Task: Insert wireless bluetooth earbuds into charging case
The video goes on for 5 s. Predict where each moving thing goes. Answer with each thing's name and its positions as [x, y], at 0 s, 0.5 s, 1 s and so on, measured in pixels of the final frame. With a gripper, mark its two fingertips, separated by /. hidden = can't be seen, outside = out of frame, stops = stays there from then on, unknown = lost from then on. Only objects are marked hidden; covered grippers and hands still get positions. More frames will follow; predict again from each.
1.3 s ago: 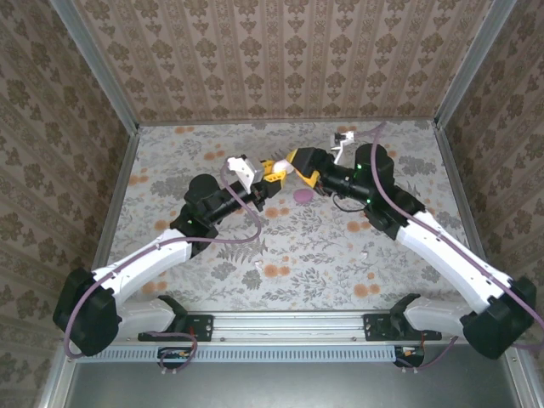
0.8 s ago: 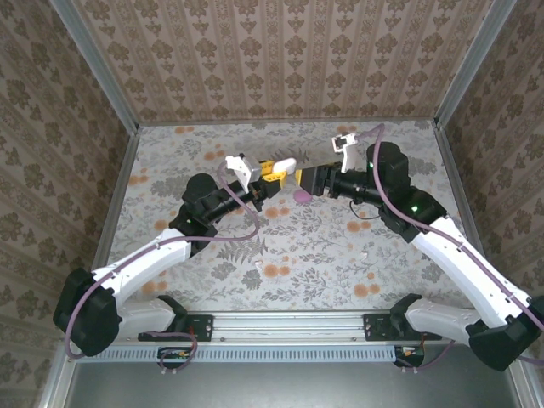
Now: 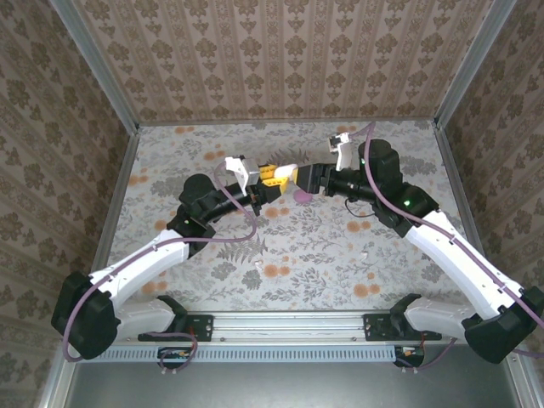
white charging case: [285, 172] [279, 174] [274, 176] [269, 178] [269, 178] [268, 178] [266, 178] [260, 173] [257, 173] [261, 176] [266, 180]
white earbud: [364, 255] [364, 255] [364, 255] [364, 255] [364, 255] [363, 255] [356, 254] [332, 248] [328, 247] hidden hidden
robot's left gripper: [284, 171]/[287, 176] [286, 173]/[288, 178] [271, 179]/[274, 184] [267, 181]/[270, 186] [266, 182]/[270, 186] [266, 182]/[270, 186] [266, 181]/[270, 186] [260, 178]/[264, 183] [256, 176]/[260, 180] [255, 177]/[260, 181] [262, 180]/[266, 184]
robot's right gripper: [294, 173]/[307, 172] [293, 160]/[308, 161] [360, 164]/[385, 172] [360, 234]/[377, 243] [361, 249]/[374, 254] [357, 253]/[368, 257] [351, 253]/[358, 254] [322, 247]/[331, 246] [323, 245]/[332, 245] [324, 246]/[331, 246] [321, 222]/[328, 222]

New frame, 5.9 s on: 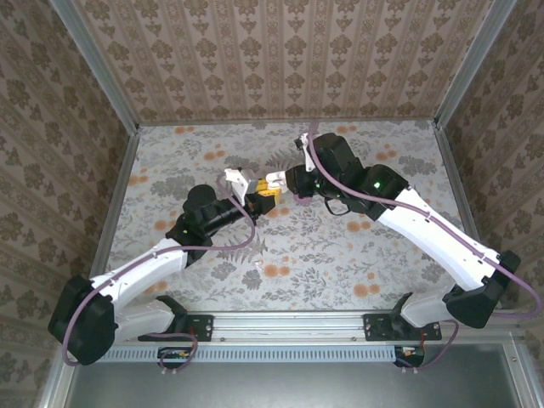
white charging case: [277, 181] [278, 180] [277, 180] [277, 178] [277, 177] [277, 177] [277, 176] [276, 176] [259, 172] [232, 180] [206, 185]
white earbud: hidden hidden hidden [275, 181] [274, 180] [274, 179] [274, 179] [273, 179] [257, 178] [229, 186] [205, 191]
robot's left gripper: [276, 184]/[280, 188] [277, 183]/[281, 187] [277, 182]/[281, 186] [277, 181]/[280, 185] [277, 180]/[280, 185] [277, 180]/[280, 184] [277, 179]/[280, 183] [275, 178]/[279, 183] [260, 175]/[265, 179] [227, 184]/[233, 188] [203, 190]/[210, 194]
robot's right gripper: [289, 175]/[297, 173] [283, 174]/[290, 171] [281, 176]/[288, 173] [281, 179]/[290, 175] [278, 182]/[293, 175] [279, 179]/[295, 176] [289, 173]/[299, 173] [287, 174]/[298, 175] [314, 177]/[328, 181] [282, 215]/[296, 218] [257, 246]/[271, 245]

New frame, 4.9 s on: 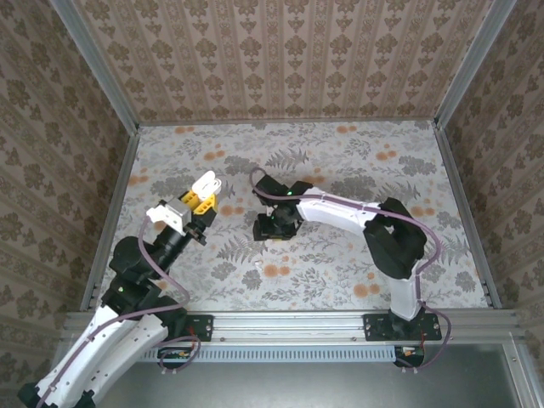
white charging case: [207, 185] [206, 183] [206, 182] [211, 181] [233, 178] [241, 177] [244, 176] [254, 176] [267, 178] [278, 178] [280, 178]
white earbud: [205, 191] [204, 189] [205, 188] [209, 187] [230, 184] [238, 182] [242, 181] [251, 181] [264, 182] [274, 182] [276, 181]
white earbud: [258, 264] [258, 264] [258, 264] [261, 264] [302, 256] [313, 254] [314, 255] hidden hidden hidden hidden
robot's left gripper: [204, 189]/[211, 194] [203, 188]/[210, 192] [203, 186]/[211, 190] [208, 185]/[215, 189] [228, 181]/[235, 186] [242, 179]/[249, 183] [243, 178]/[249, 183] [249, 179]/[255, 183] [265, 178]/[271, 183] [276, 180]/[281, 185] [279, 180]/[284, 185]
robot's right gripper: [259, 239]/[272, 239] [252, 258]/[265, 254] [251, 264]/[263, 260] [255, 263]/[264, 261] [298, 253]/[306, 253] [307, 252]/[317, 252] [308, 253]/[317, 253] [310, 240]/[318, 240] [313, 202]/[321, 203] [302, 172]/[309, 173] [286, 168]/[293, 169]

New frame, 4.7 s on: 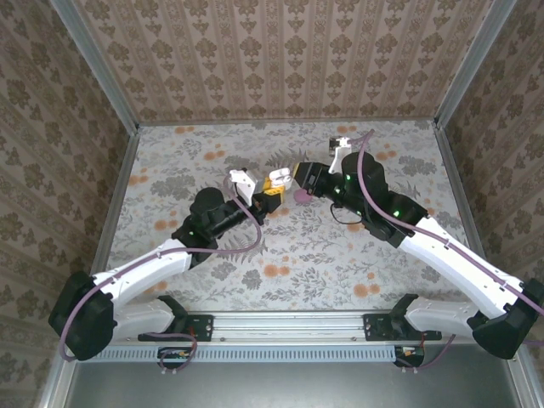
white charging case: [280, 178] [280, 178] [281, 178] [281, 178] [281, 178] [281, 176] [281, 175] [281, 176] [281, 177] [288, 181] [296, 185]
robot's left gripper: [278, 181]/[284, 186] [279, 179]/[284, 184] [280, 179]/[285, 185] [280, 179]/[285, 185] [280, 179]/[285, 184] [279, 178]/[285, 183] [279, 177]/[285, 182] [280, 178]/[285, 183] [280, 177]/[285, 183] [284, 182]/[289, 188] [300, 186]/[303, 193]
robot's right gripper: [295, 168]/[301, 169] [281, 171]/[288, 172] [275, 168]/[282, 169] [274, 171]/[281, 171] [275, 175]/[282, 175] [275, 177]/[285, 176] [277, 178]/[285, 178] [274, 174]/[283, 173] [273, 172]/[285, 172] [315, 153]/[328, 155] [309, 166]/[322, 171]

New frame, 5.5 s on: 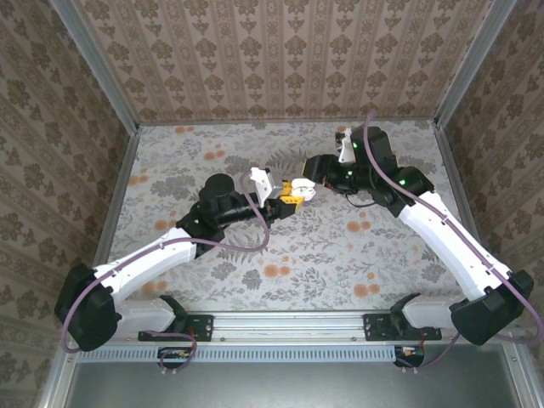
white charging case: [303, 190] [302, 189] [301, 188] [296, 186] [288, 189] [288, 215] [287, 224] stops
robot's left gripper: [301, 190]/[304, 197] [299, 188]/[303, 195] [297, 185]/[301, 192] [293, 181]/[298, 187] [285, 188]/[290, 190] [287, 215]/[291, 214] [287, 223]/[292, 222] [281, 225]/[289, 223] [257, 217]/[273, 214] [173, 199]/[203, 191] [158, 199]/[189, 194]
robot's right gripper: [302, 171]/[314, 176] [304, 172]/[316, 177] [306, 174]/[318, 179] [318, 178]/[330, 183] [342, 189]/[356, 196] [349, 191]/[362, 199] [350, 192]/[363, 201] [351, 190]/[364, 200] [357, 188]/[373, 197] [364, 199]/[388, 199] [369, 194]/[394, 194]

